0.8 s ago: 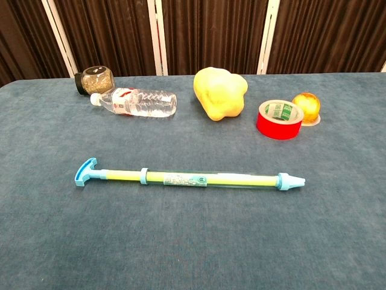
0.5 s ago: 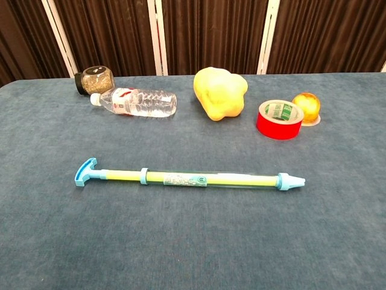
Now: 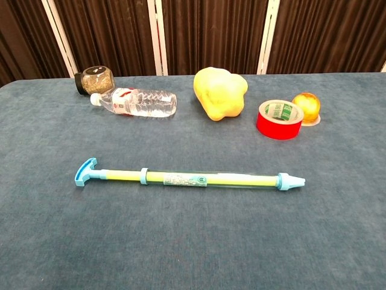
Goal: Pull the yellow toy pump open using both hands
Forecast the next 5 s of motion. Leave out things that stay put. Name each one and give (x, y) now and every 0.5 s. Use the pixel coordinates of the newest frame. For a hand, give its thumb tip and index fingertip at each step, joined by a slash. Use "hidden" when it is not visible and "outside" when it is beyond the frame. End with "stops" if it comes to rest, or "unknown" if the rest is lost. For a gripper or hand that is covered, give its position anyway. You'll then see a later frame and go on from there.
yellow and blue toy pump: (189, 179) (189, 179) (189, 179) (189, 179) (189, 179) (183, 167) (184, 159) (198, 164) (220, 167) (232, 165) (234, 165)
left robot hand: outside (15, 159)/(30, 128) (73, 169)/(77, 145) (112, 178)/(109, 161) (118, 182)/(112, 168) (121, 181)/(112, 172) (131, 177)/(119, 167) (147, 178)/(133, 166) (162, 179)/(147, 165) (170, 176)/(154, 162) (172, 175)/(156, 161)

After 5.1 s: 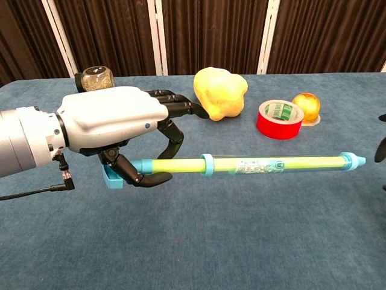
yellow and blue toy pump: (235, 165) (237, 169) (242, 168) (244, 169) (245, 166) (250, 155) (247, 145) (247, 131) (255, 132) (256, 132) (262, 178)
left robot hand: (172, 176)/(156, 161) (173, 179)/(158, 164) (176, 178)/(160, 164) (177, 176)/(162, 161) (177, 173)/(162, 158) (173, 169)/(157, 155) (144, 168)/(131, 154) (112, 163)/(103, 148) (106, 160)/(95, 148) (105, 162)/(95, 149) (90, 196)/(141, 123)
right robot hand: (383, 187)/(377, 161) (352, 184)/(345, 154) (339, 184)/(334, 156) (338, 183)/(336, 163) (338, 176)/(338, 161) (360, 158)/(359, 143) outside outside outside outside outside

